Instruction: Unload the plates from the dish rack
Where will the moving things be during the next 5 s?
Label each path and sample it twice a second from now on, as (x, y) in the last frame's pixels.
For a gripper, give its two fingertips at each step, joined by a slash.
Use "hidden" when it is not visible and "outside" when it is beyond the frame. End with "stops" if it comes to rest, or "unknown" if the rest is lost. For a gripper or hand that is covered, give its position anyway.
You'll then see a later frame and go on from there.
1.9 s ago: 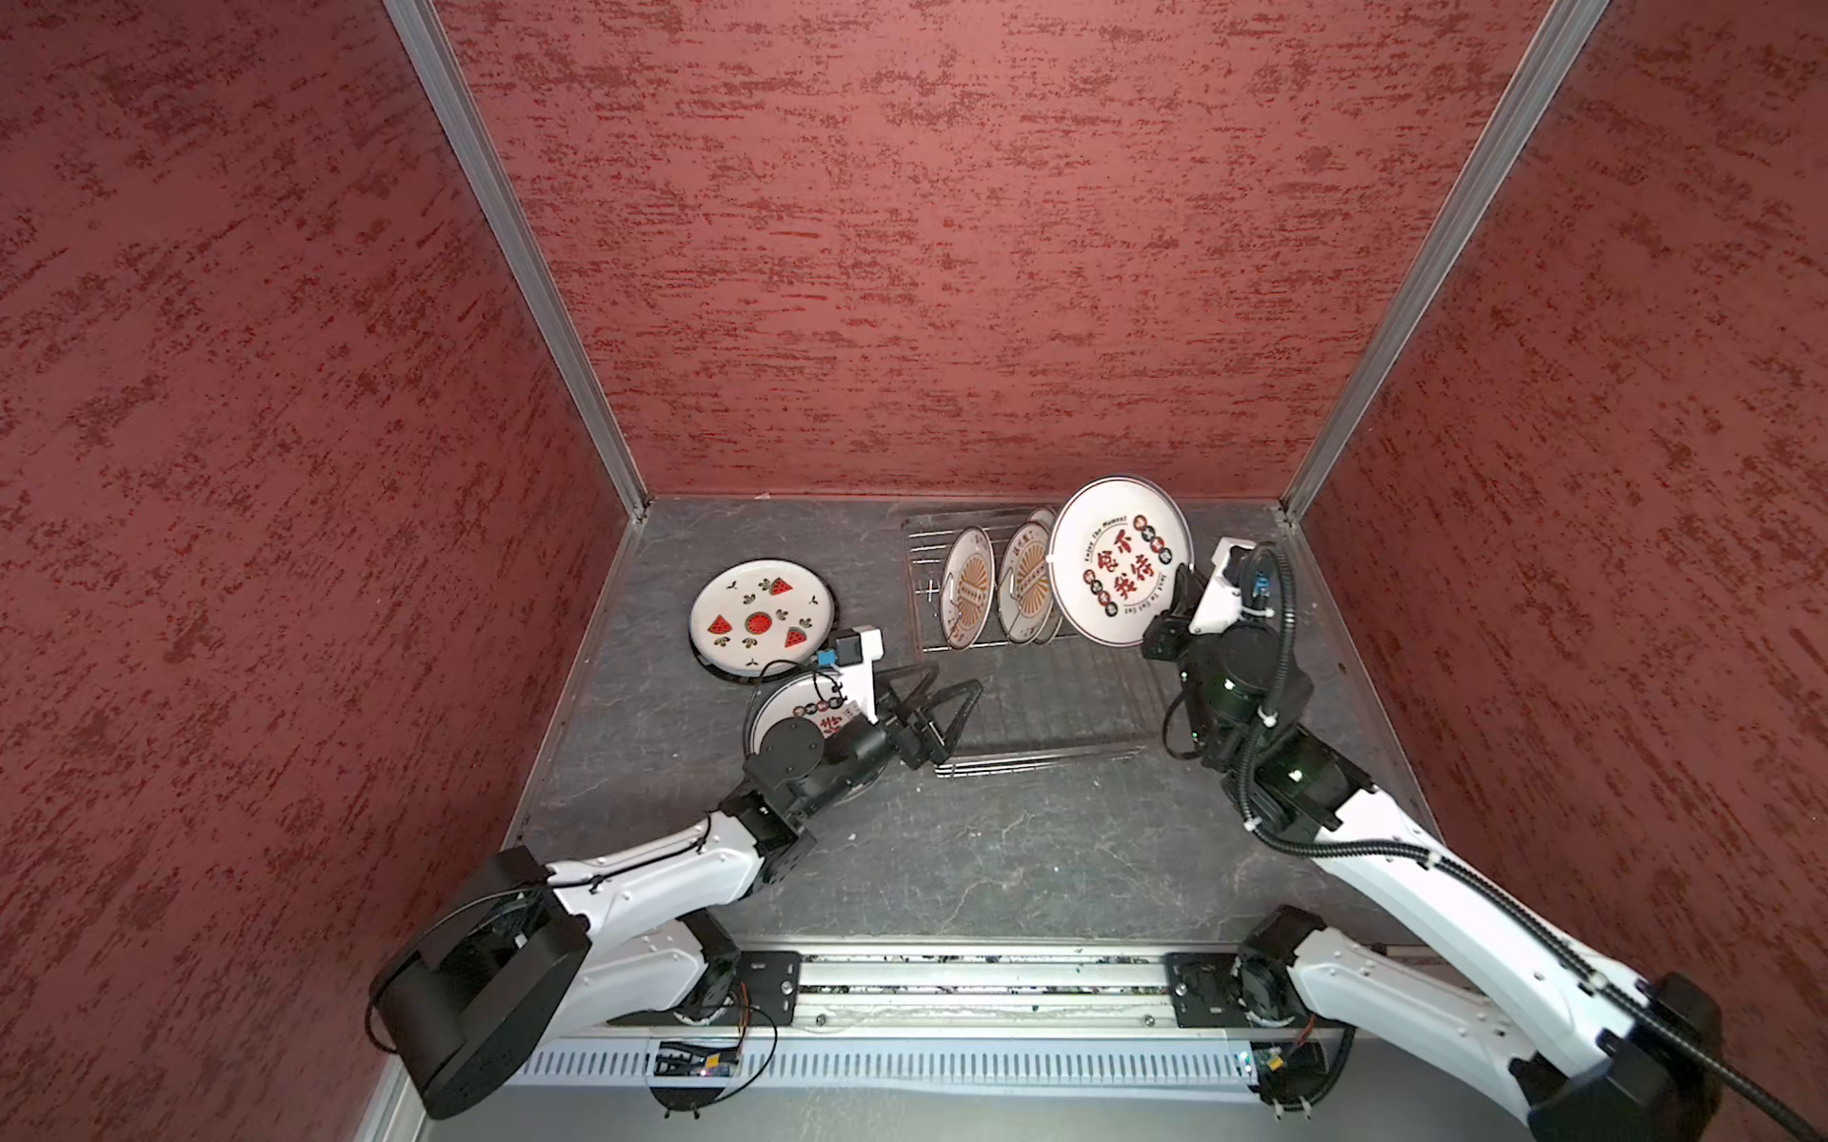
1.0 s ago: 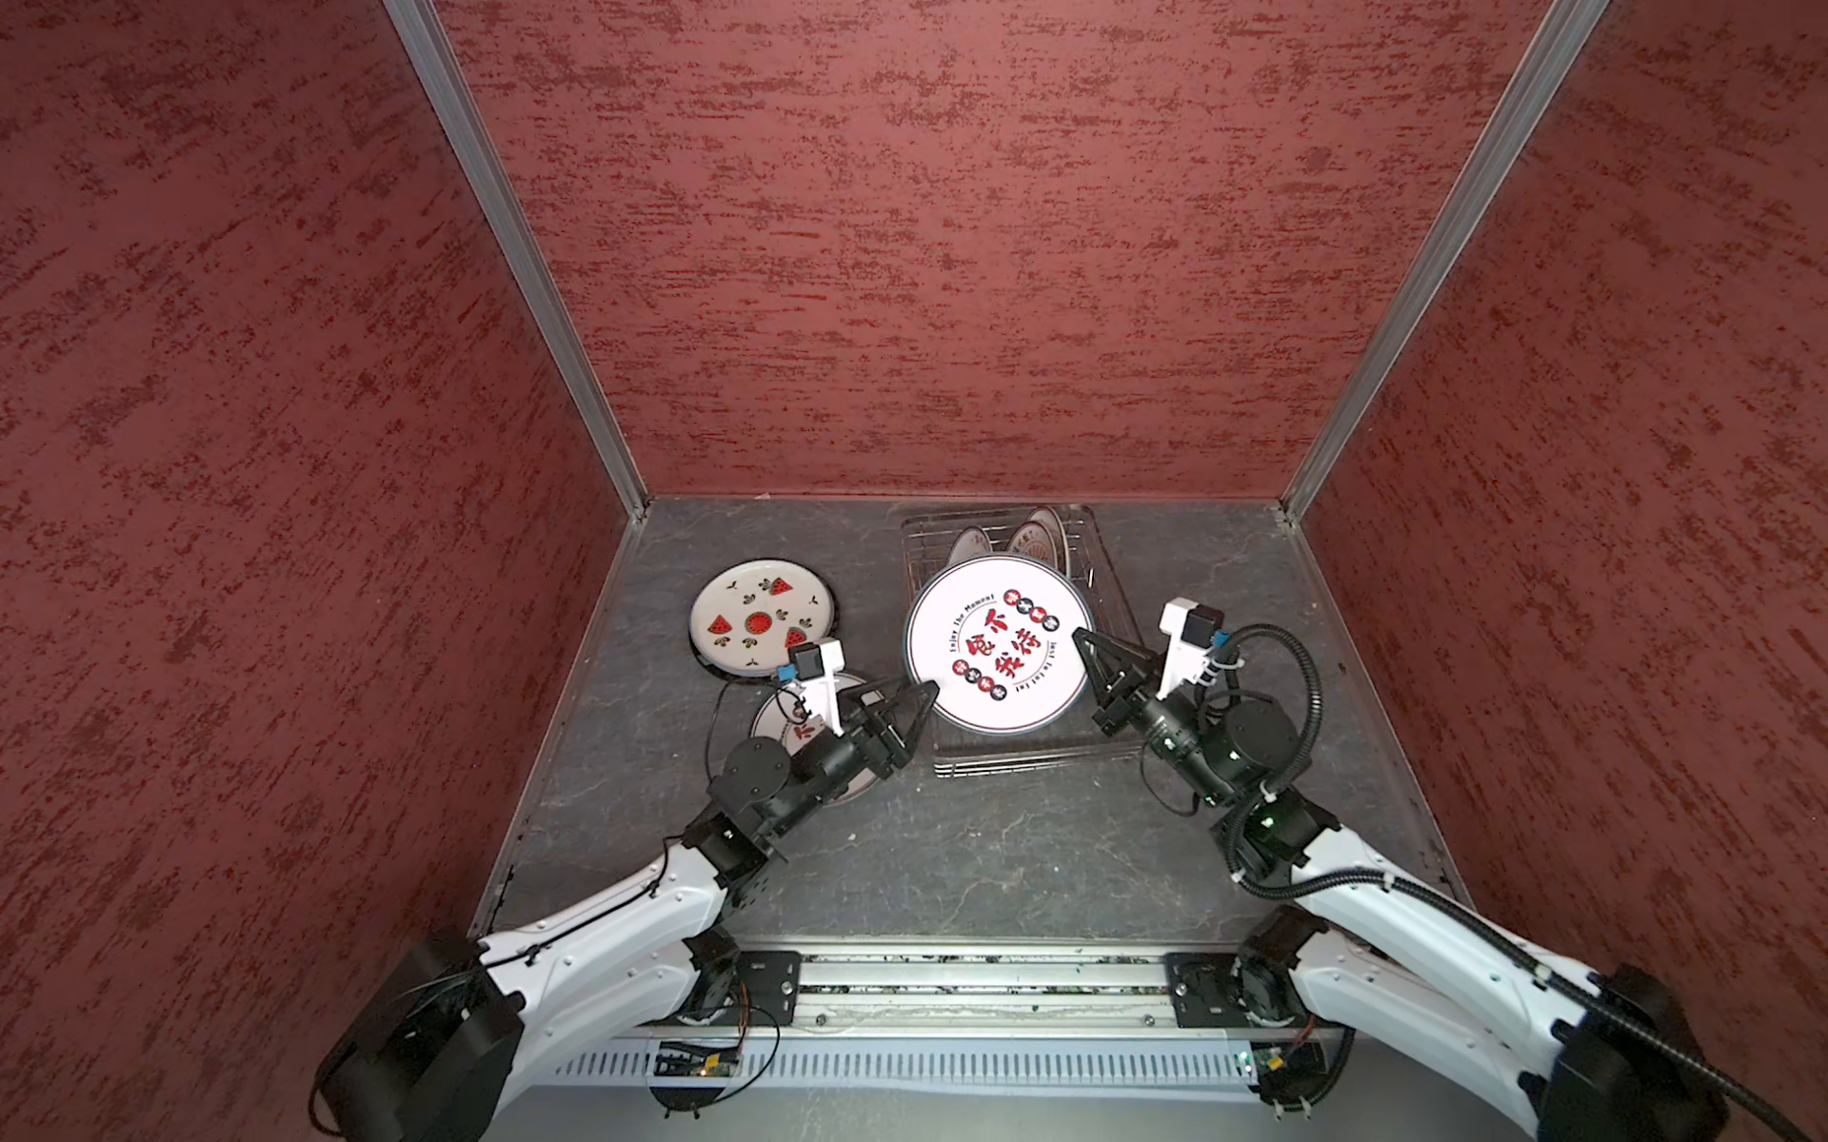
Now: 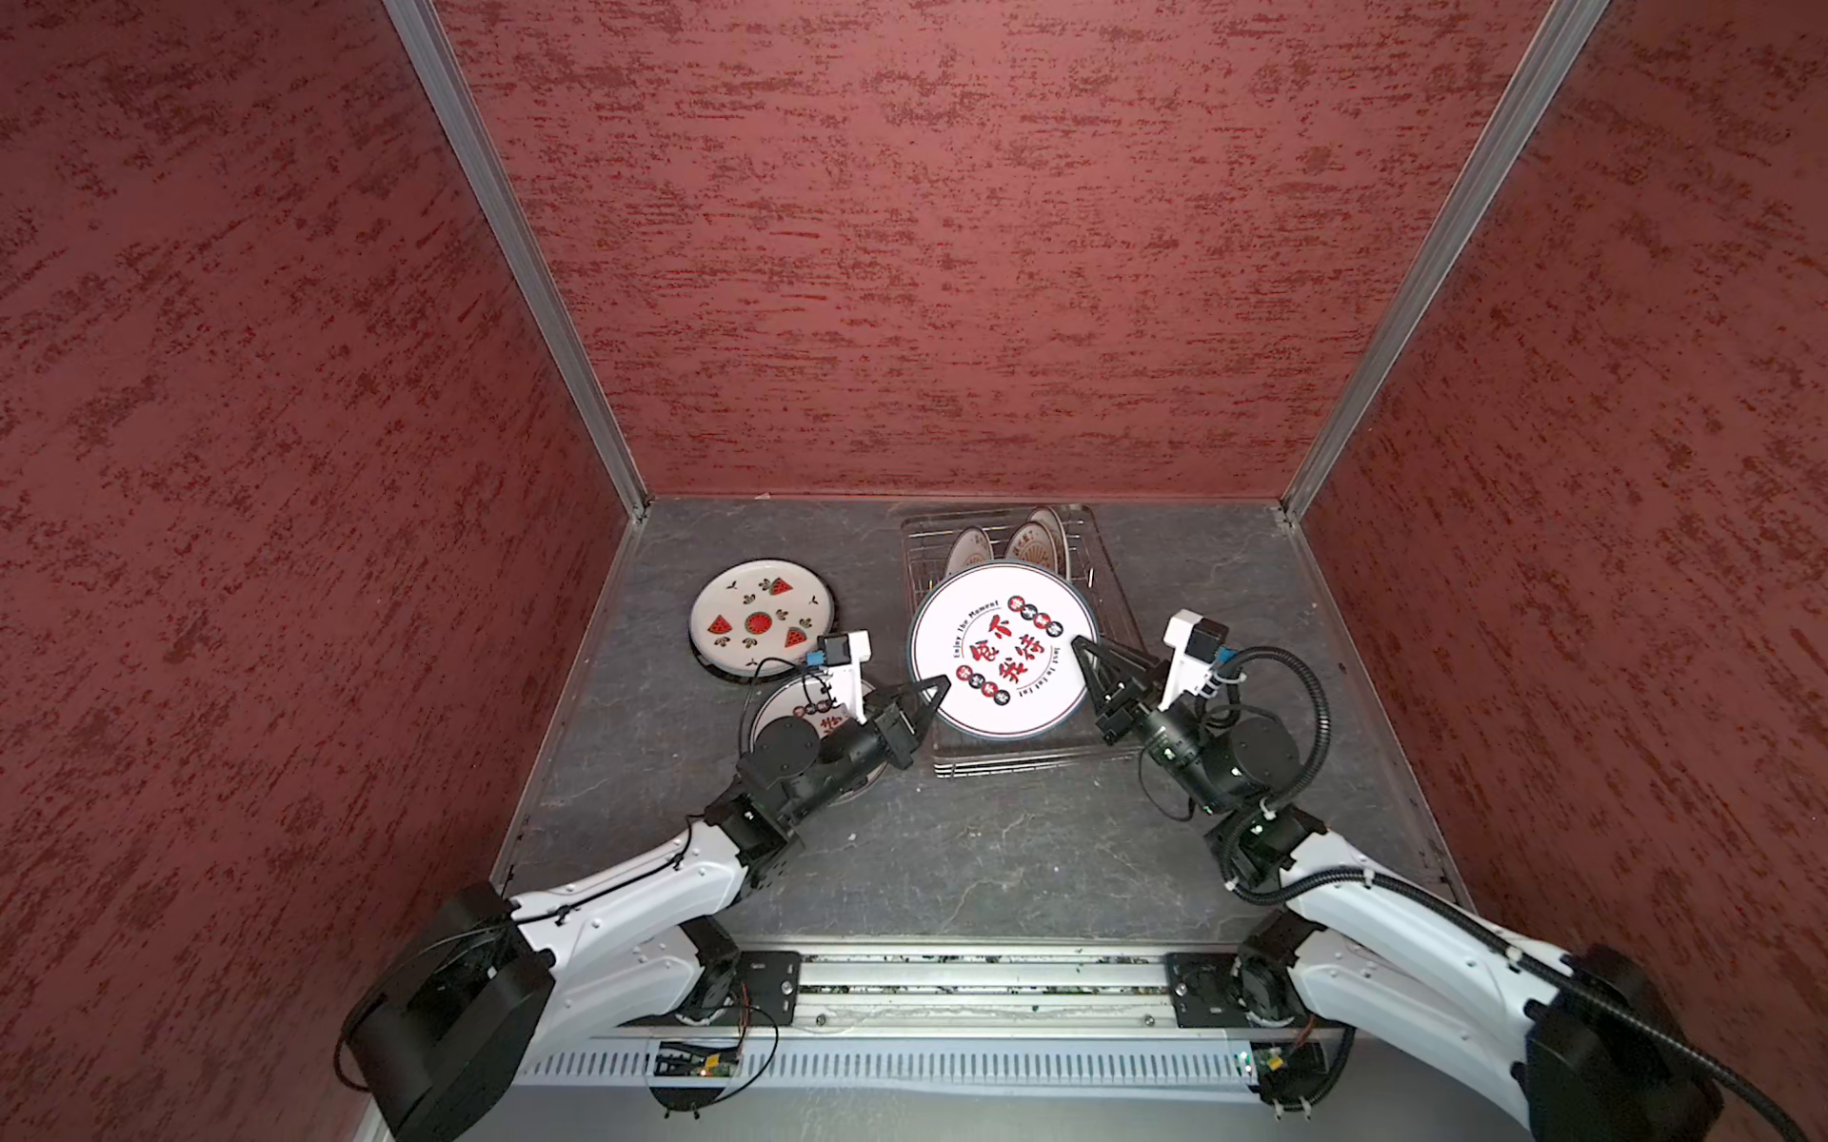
white plate with red characters: (1005, 648) (973, 636) (921, 622) (857, 634) (822, 665) (814, 693) (816, 722) (821, 730) stops
robot's left gripper: (945, 681)/(948, 681) (935, 681)/(937, 681) (877, 666)/(879, 666) (811, 682)/(813, 680) (792, 726)/(794, 723) (786, 746)/(788, 742) (788, 772)/(790, 768) (799, 778)/(801, 774) (802, 778)/(805, 770) (799, 794)/(808, 763) (789, 793)/(801, 755)
robot's right gripper: (1073, 641)/(1080, 636) (1024, 650)/(1064, 620) (994, 648)/(1033, 618) (932, 657)/(982, 619) (883, 676)/(942, 629) (858, 681)/(913, 631) (834, 707)/(883, 655) (834, 720)/(881, 667) (840, 730)/(885, 677) stops

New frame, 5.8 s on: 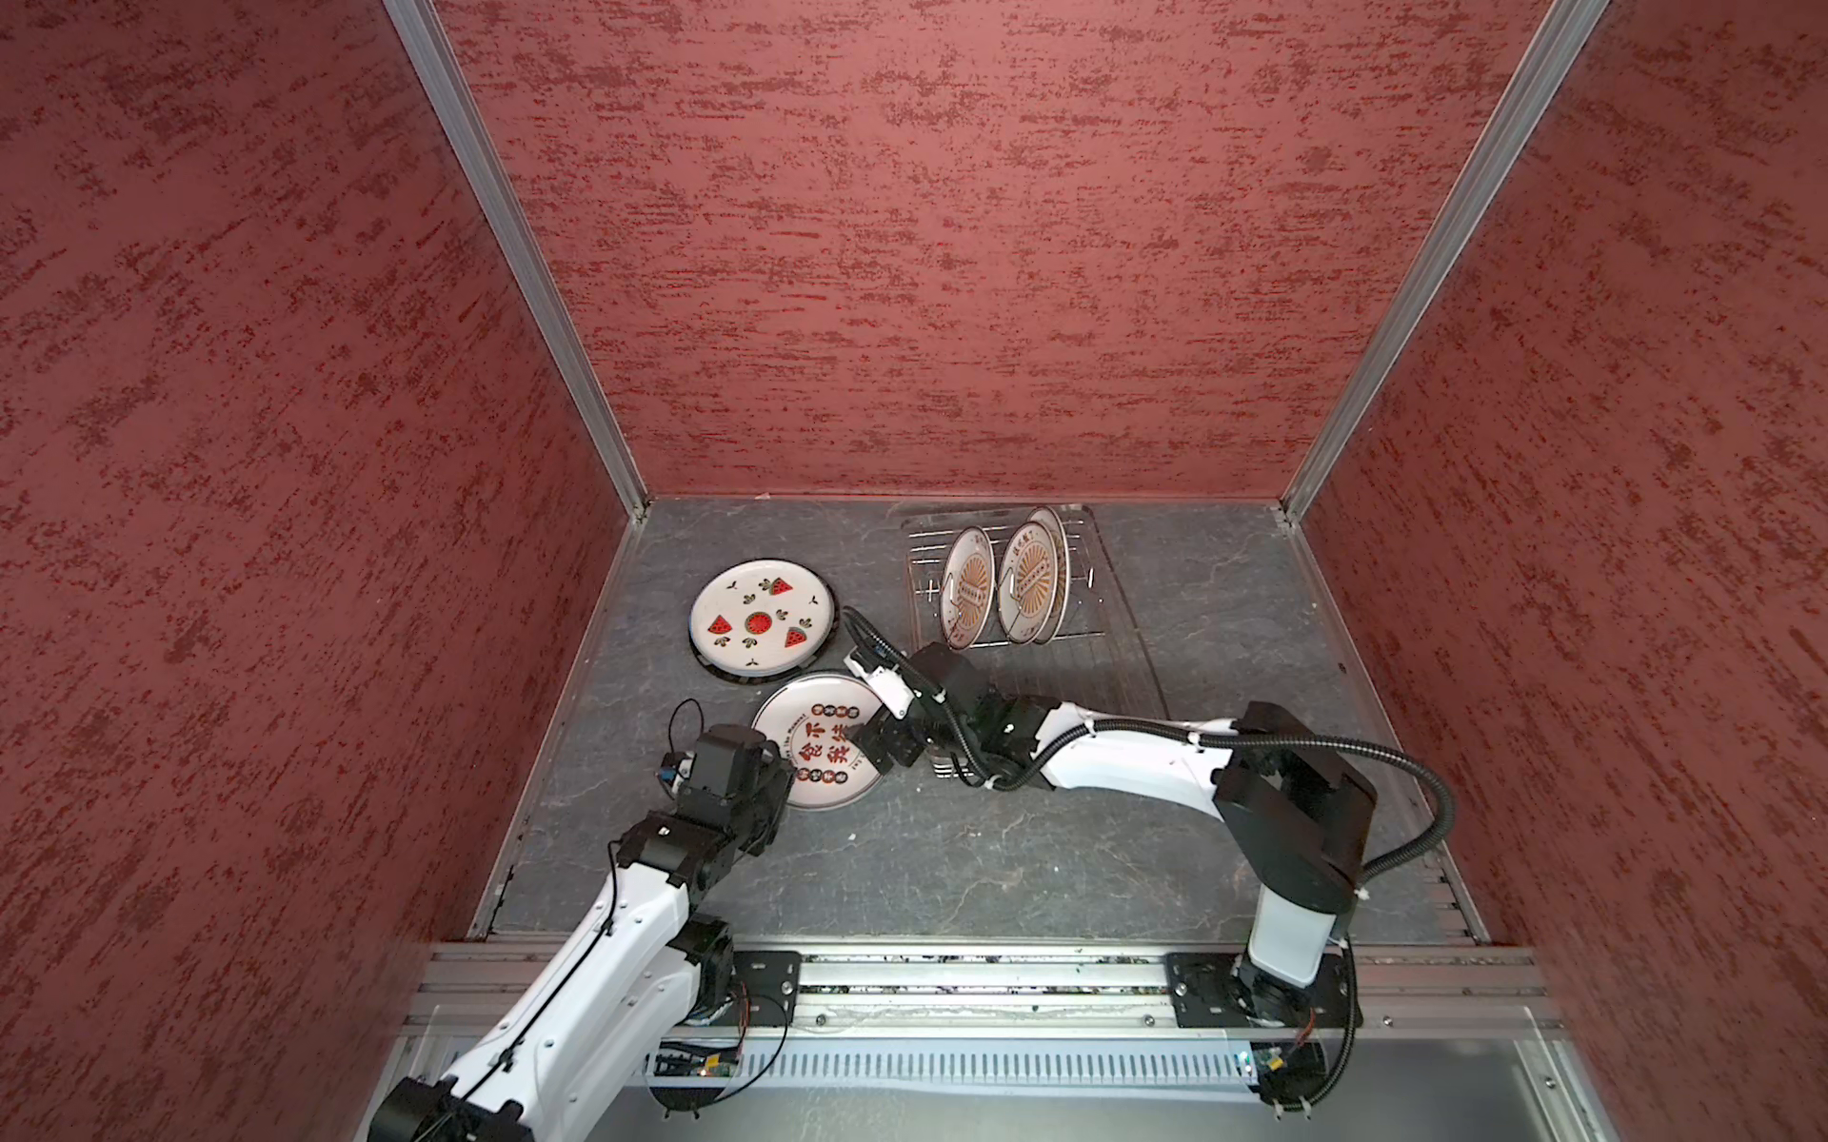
robot's left gripper: (775, 799)/(788, 763) (771, 800)/(786, 760) (742, 791)/(769, 726) (785, 709)/(820, 675) (886, 638)/(930, 638) (937, 625)/(979, 633) (964, 636)/(1006, 647) (985, 632)/(1025, 642) (986, 630)/(1026, 640) (979, 631)/(1019, 639) (970, 636)/(1010, 644)
robot's right gripper: (845, 732)/(889, 678) (850, 734)/(894, 679) (874, 732)/(921, 673) (937, 636)/(997, 599) (1031, 554)/(1094, 542) (1077, 503)/(1105, 504) (1056, 523)/(1068, 522) (1062, 531)/(1072, 530) stops

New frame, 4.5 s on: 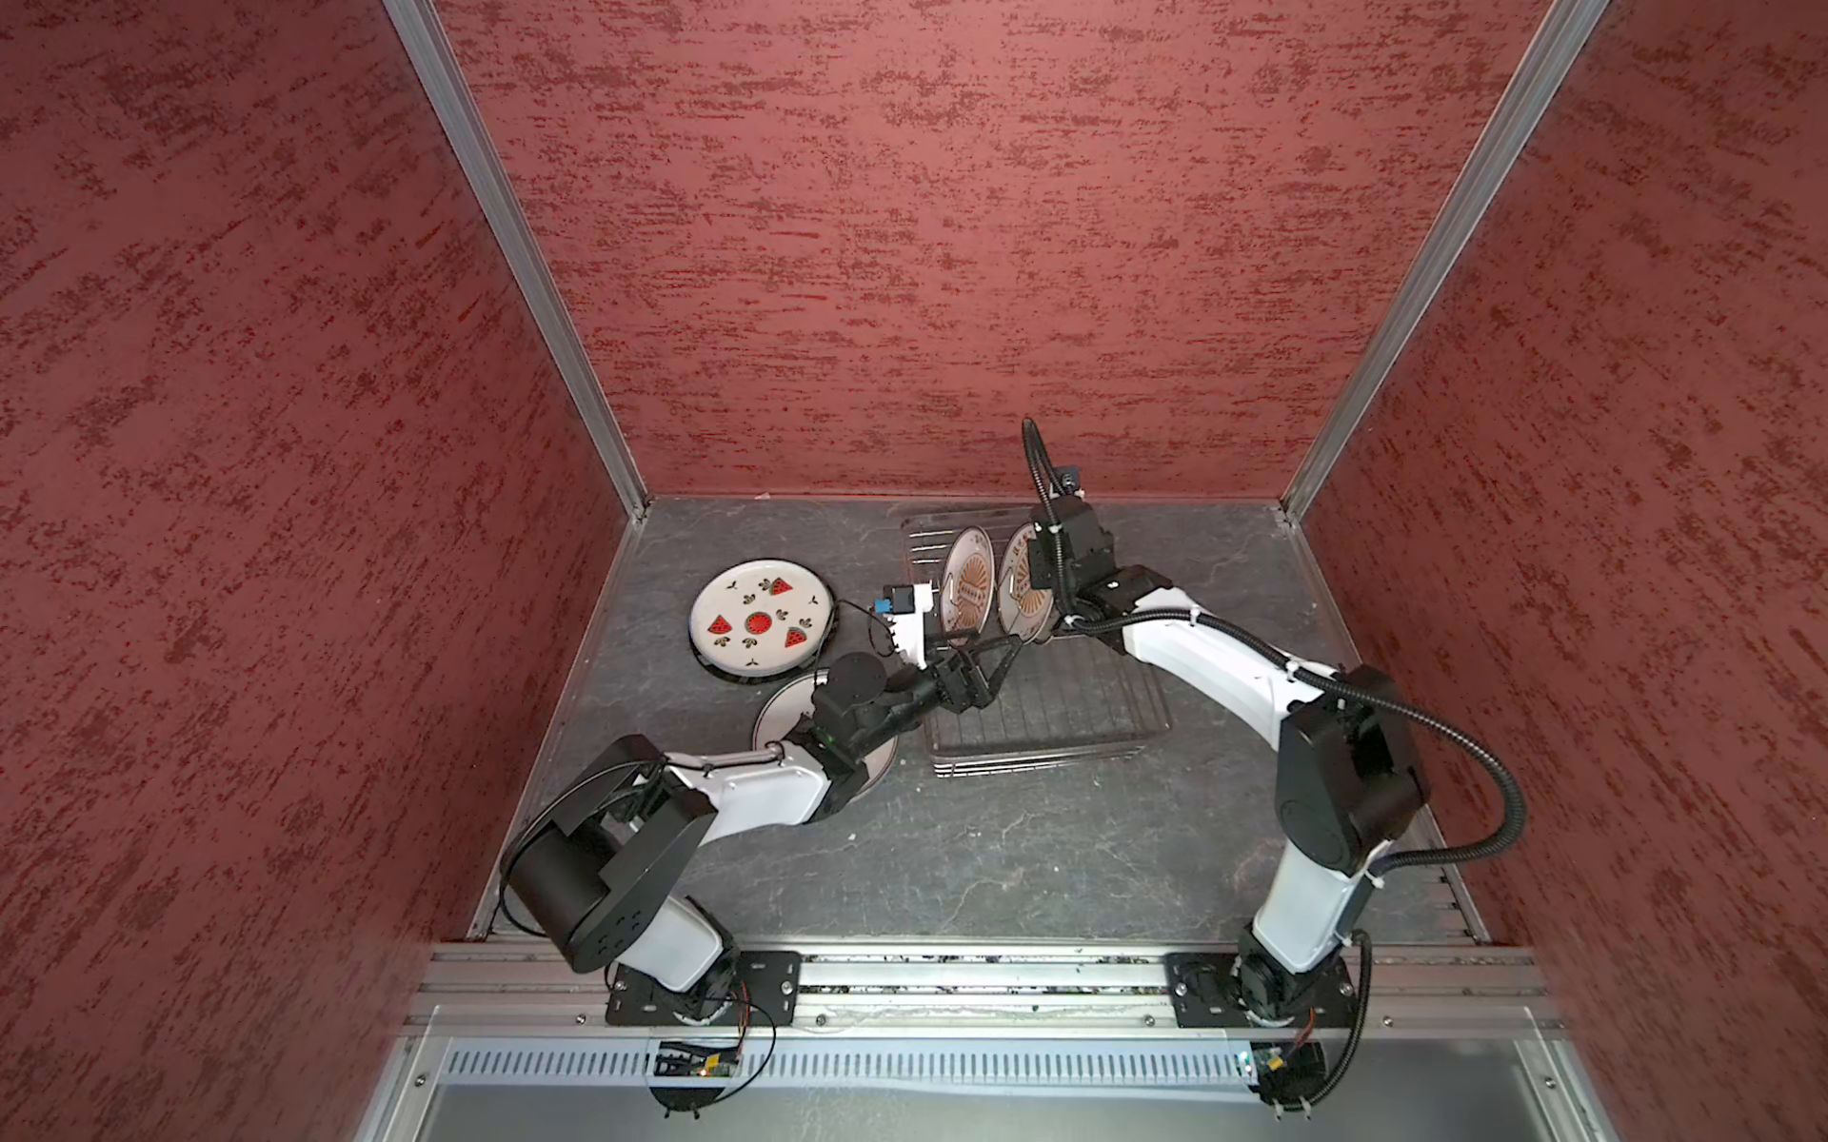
large orange sunburst plate: (1043, 574) hidden hidden (1051, 554) (1067, 539) (1117, 546) (1097, 580) (1023, 627) (1000, 654) (999, 648) (981, 643)
robot's left gripper: (979, 631)/(1019, 640) (969, 636)/(1009, 644) (961, 635)/(1000, 643) (959, 636)/(999, 643) (957, 636)/(997, 643) (971, 641)/(1012, 654) (975, 636)/(1019, 657) (933, 655)/(976, 673) (929, 659)/(936, 661) stops
robot's right gripper: (1059, 537)/(1068, 536) (1058, 539)/(1067, 538) (1064, 539)/(1068, 538) (1071, 523)/(1074, 523) (1086, 521)/(1090, 520) (1165, 540)/(1169, 541) (1171, 583)/(1175, 583) (1103, 616)/(1106, 615) (1079, 636)/(1082, 634) (1067, 632)/(1079, 625) (1018, 658)/(1060, 624)

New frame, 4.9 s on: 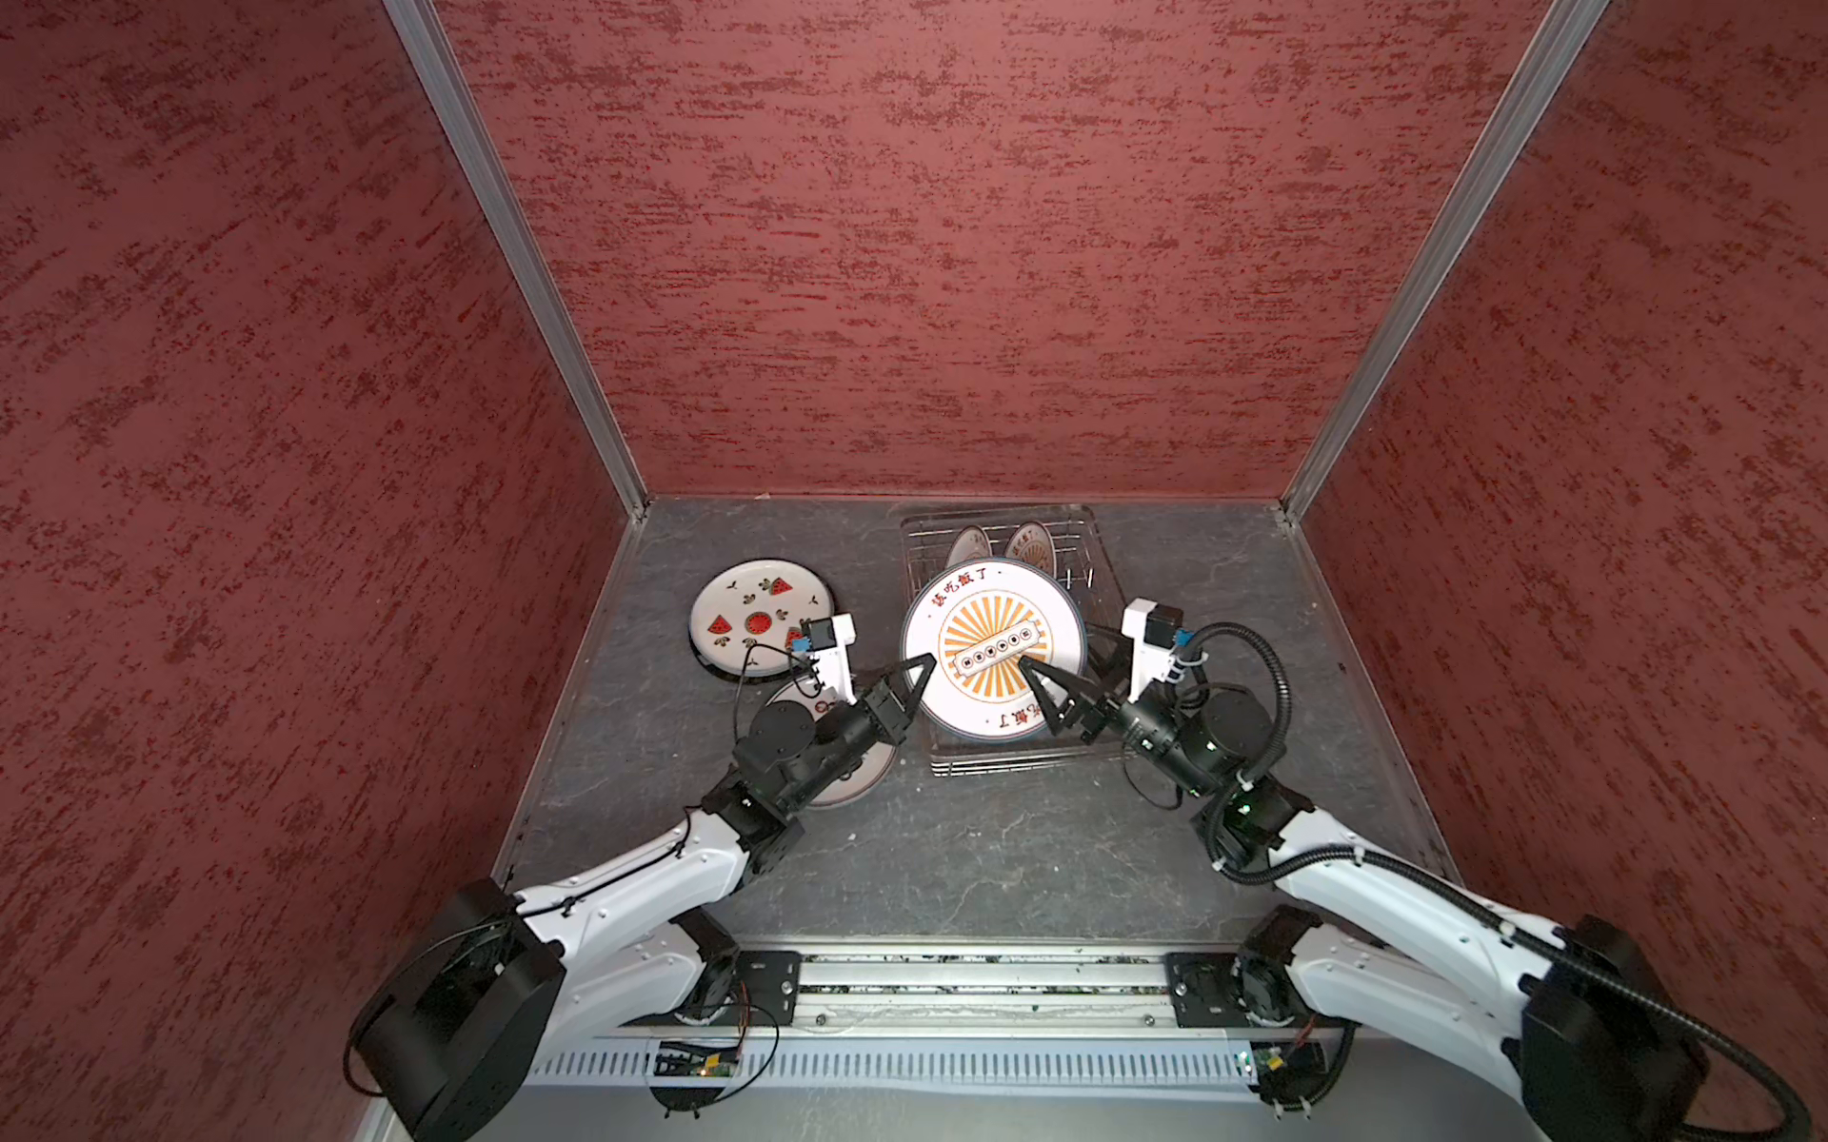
large orange sunburst plate: (994, 648) (945, 631) (897, 628) (850, 643) (822, 667) (804, 687) (814, 716) (814, 729) stops
robot's left gripper: (930, 658)/(932, 658) (888, 653)/(890, 653) (843, 662)/(845, 661) (804, 684)/(805, 681) (781, 708)/(782, 705) (771, 738)/(772, 734) (782, 767)/(783, 763) (781, 774)/(782, 769) (784, 781)/(785, 776) stops
robot's right gripper: (1022, 658)/(1064, 623) (1016, 657)/(1062, 633) (993, 663)/(1034, 641) (976, 664)/(1014, 637) (933, 668)/(970, 632) (890, 677)/(931, 642) (865, 677)/(906, 638) (858, 687)/(902, 649) (850, 706)/(893, 664) stops

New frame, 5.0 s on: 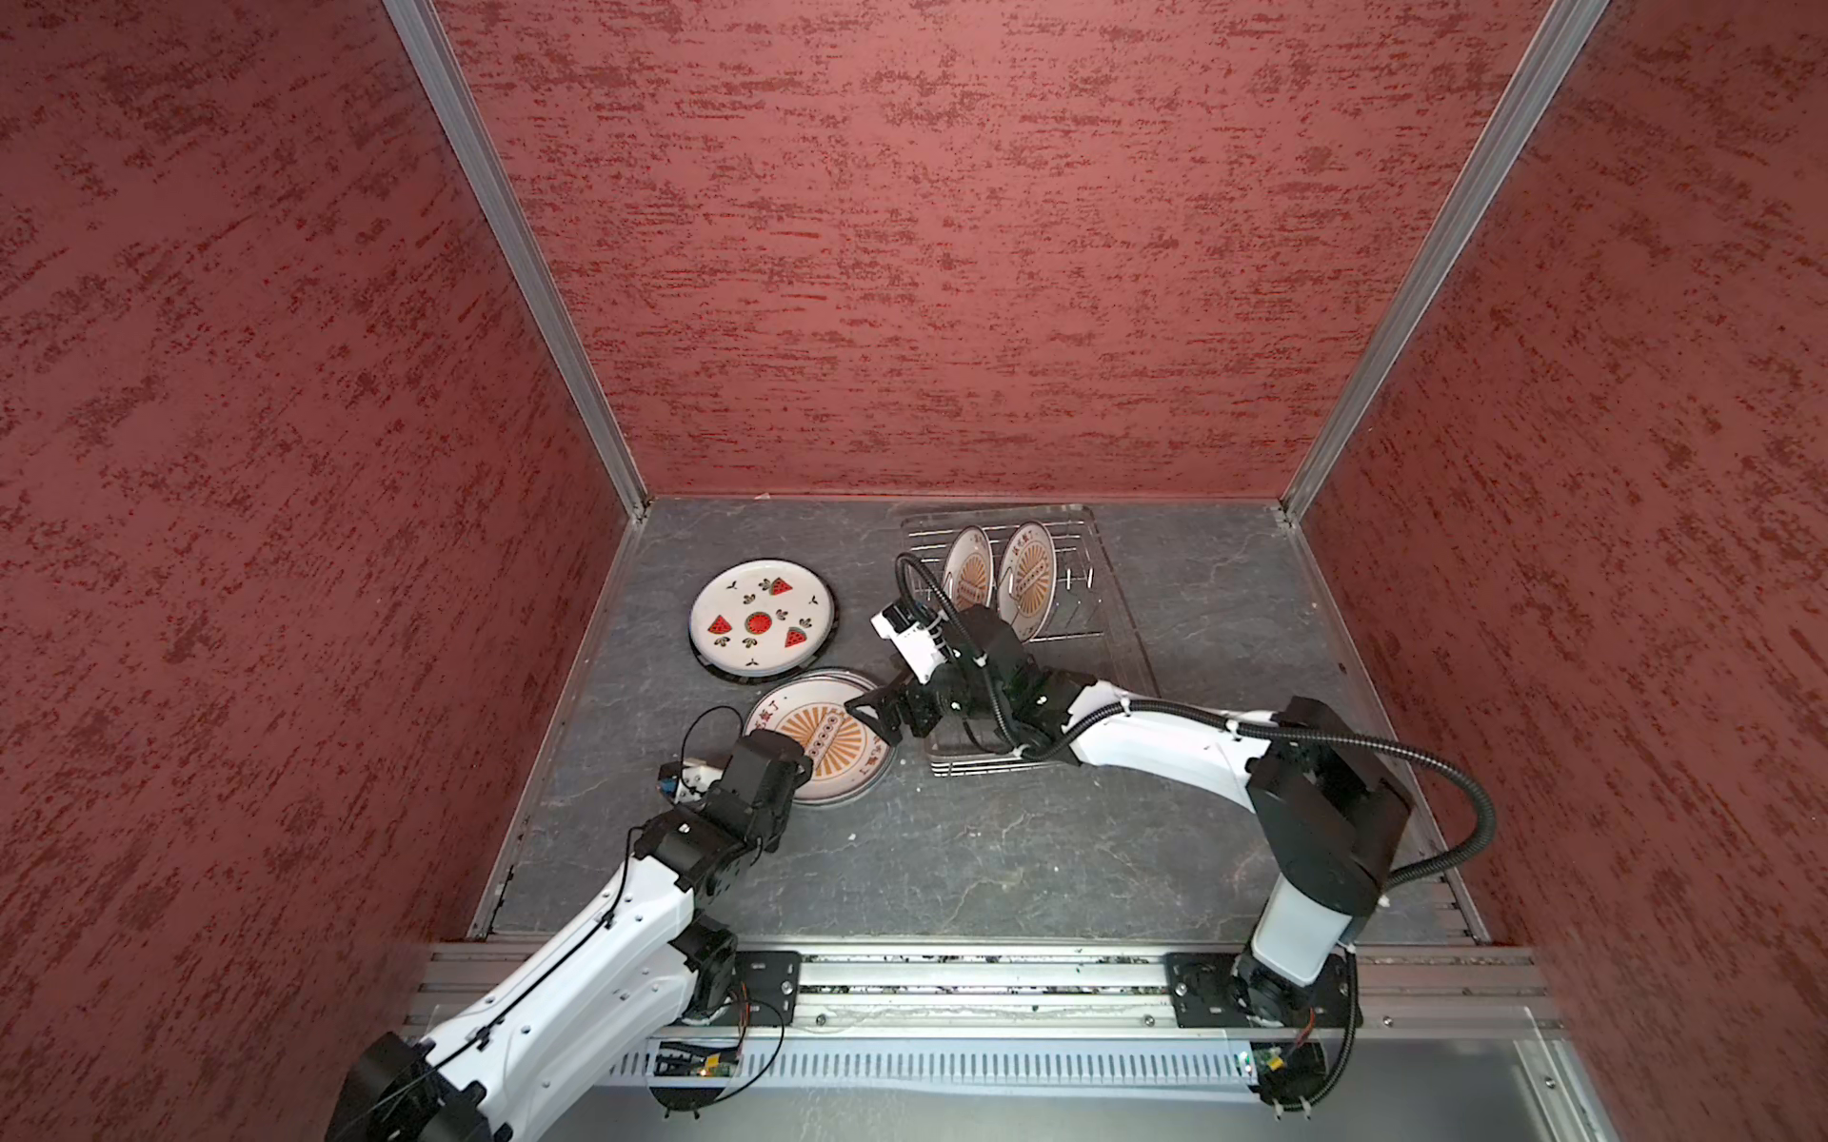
robot's left gripper: (775, 788)/(782, 764) (768, 791)/(775, 766) (767, 794)/(774, 767) (755, 791)/(765, 747) (766, 758)/(793, 703) (837, 698)/(883, 687) (878, 685)/(924, 694) stops
robot's right gripper: (846, 707)/(889, 663) (847, 706)/(891, 662) (848, 707)/(891, 663) (854, 707)/(898, 661) (925, 657)/(984, 617) (968, 601)/(1037, 587) (968, 583)/(1012, 577) (979, 574)/(999, 572) (981, 568)/(991, 567) stops

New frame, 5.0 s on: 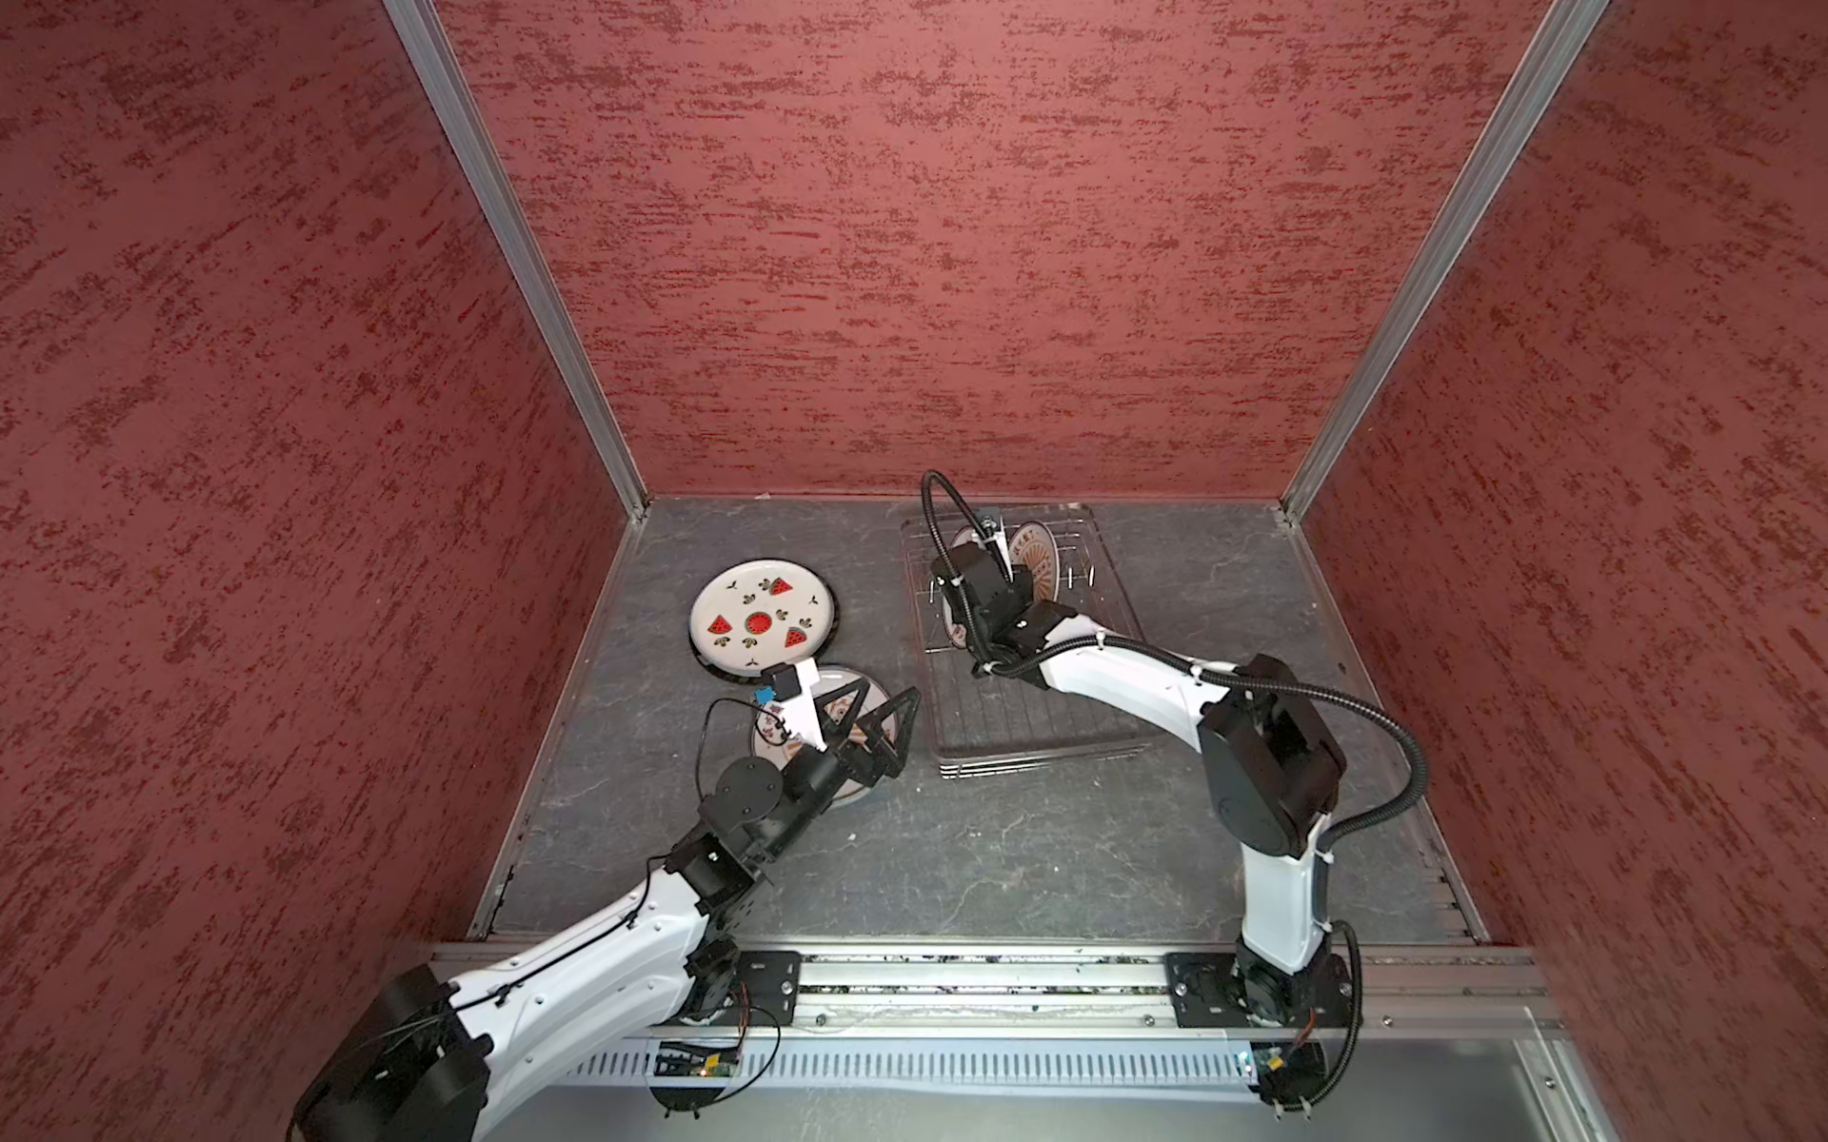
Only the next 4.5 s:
small orange sunburst plate: (968, 585) (963, 577) (977, 554) (1009, 564) (1024, 591) (1031, 631) (1031, 664) (1018, 683) stops
robot's left gripper: (869, 681)/(917, 693) (868, 681)/(916, 692) (862, 684)/(910, 695) (861, 684)/(908, 696) (867, 684)/(912, 699) (881, 680)/(923, 701) (897, 683)/(939, 705) (896, 683)/(936, 716) (919, 697)/(943, 718) (952, 703)/(955, 704)
robot's right gripper: (992, 567)/(996, 567) (987, 566)/(990, 566) (1007, 547)/(1010, 547) (1050, 560)/(1053, 560) (1064, 591)/(1067, 590) (1092, 631)/(1094, 631) (1102, 665)/(1104, 664) (1087, 673)/(1088, 671) stops

